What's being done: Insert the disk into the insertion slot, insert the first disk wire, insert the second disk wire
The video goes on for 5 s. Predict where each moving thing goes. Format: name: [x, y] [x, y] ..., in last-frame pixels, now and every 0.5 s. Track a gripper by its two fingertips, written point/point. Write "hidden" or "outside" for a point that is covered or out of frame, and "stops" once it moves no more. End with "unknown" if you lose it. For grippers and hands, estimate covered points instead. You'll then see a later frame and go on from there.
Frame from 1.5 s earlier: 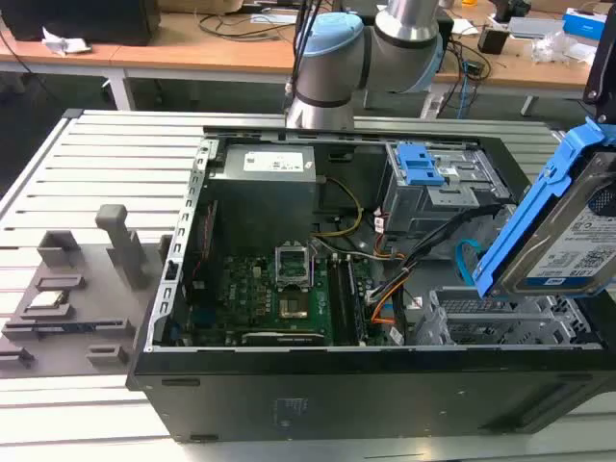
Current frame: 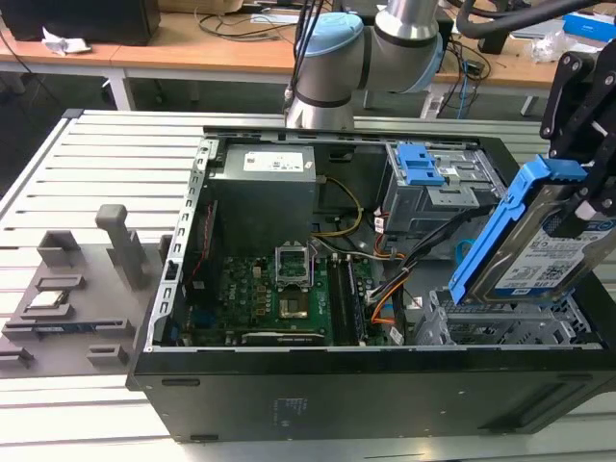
hard disk in blue caddy: [538, 237] [533, 242] [528, 248] [523, 253] [518, 259] [509, 271] [504, 278] [491, 300] [480, 321] stops
black robot gripper: [560, 232]/[554, 218] [553, 238]/[547, 225] [545, 245]/[540, 231] [538, 251]/[533, 238] [530, 258]/[526, 244] [522, 268]/[517, 255] [517, 275]/[512, 261] [516, 279]/[503, 257] [514, 281]/[496, 255] [507, 277]/[500, 263] [506, 272]/[502, 265]

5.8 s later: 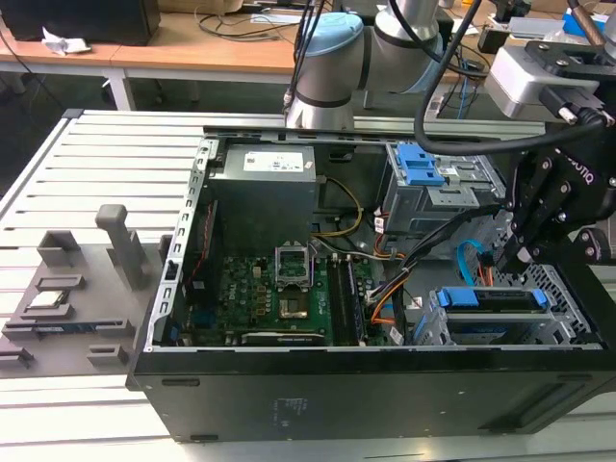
black robot gripper: [506, 272]/[502, 265] [509, 265]/[506, 258] [511, 258]/[506, 252] [511, 255]/[505, 247] [513, 257]/[503, 243] [513, 261]/[500, 244] [512, 265]/[499, 248] [512, 269]/[501, 254] [511, 272]/[502, 260] [511, 275]/[504, 265] [510, 278]/[505, 271]

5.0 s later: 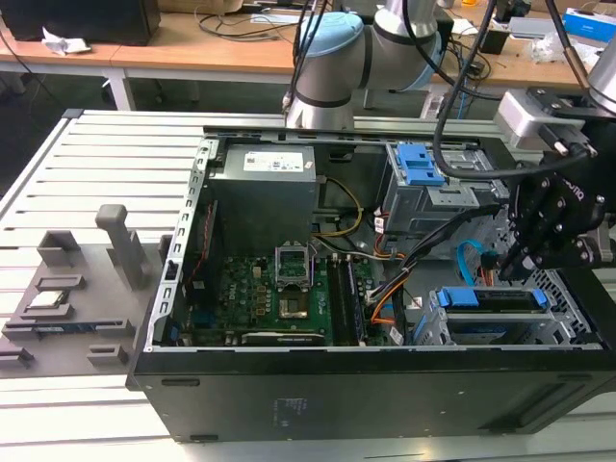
black robot gripper: [510, 278]/[505, 271] [511, 286]/[506, 279] [513, 291]/[508, 284] [515, 295]/[510, 288] [517, 295]/[511, 286] [519, 294]/[511, 283] [521, 293]/[512, 280] [523, 293]/[513, 277] [527, 276]/[520, 266] [532, 266]/[526, 258] [536, 263]/[528, 252]

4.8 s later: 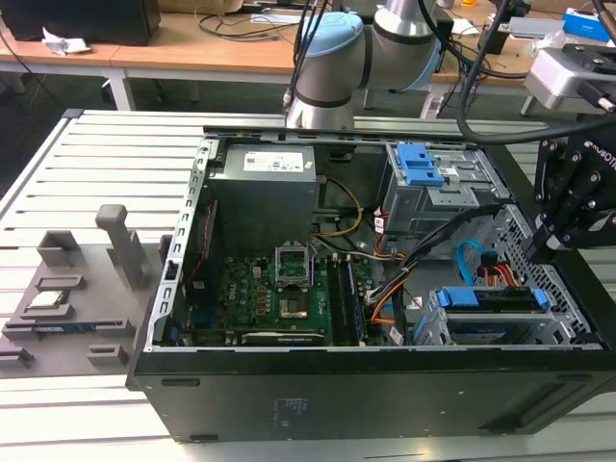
blue SATA data cable: [470, 258] [470, 258] [470, 258] [470, 258] [470, 258] [470, 258] [471, 259] [474, 261] [476, 263] stops
black robot gripper: [535, 262]/[529, 254] [537, 264]/[526, 249] [527, 264]/[513, 244] [505, 263]/[492, 244] [490, 263]/[481, 247] [484, 264]/[479, 255] [485, 270]/[480, 262] [487, 277]/[482, 269] [489, 283]/[485, 276] [492, 288]/[487, 281] [494, 293]/[489, 286]

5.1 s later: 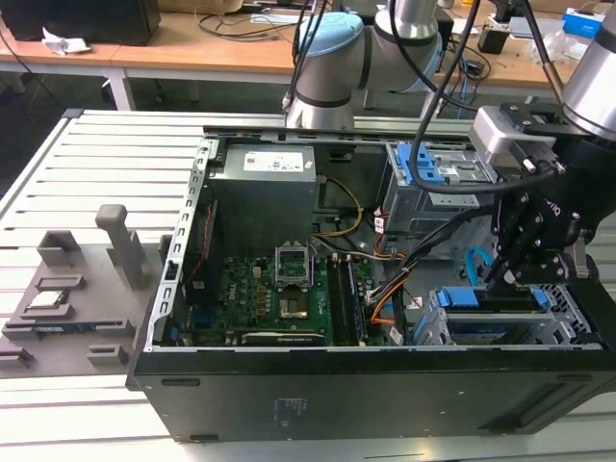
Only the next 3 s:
black robot gripper: [495, 294]/[490, 287] [495, 296]/[490, 289] [495, 297]/[490, 290] [495, 298]/[489, 288] [504, 287]/[494, 271] [511, 260]/[503, 250] [515, 248]/[509, 241]

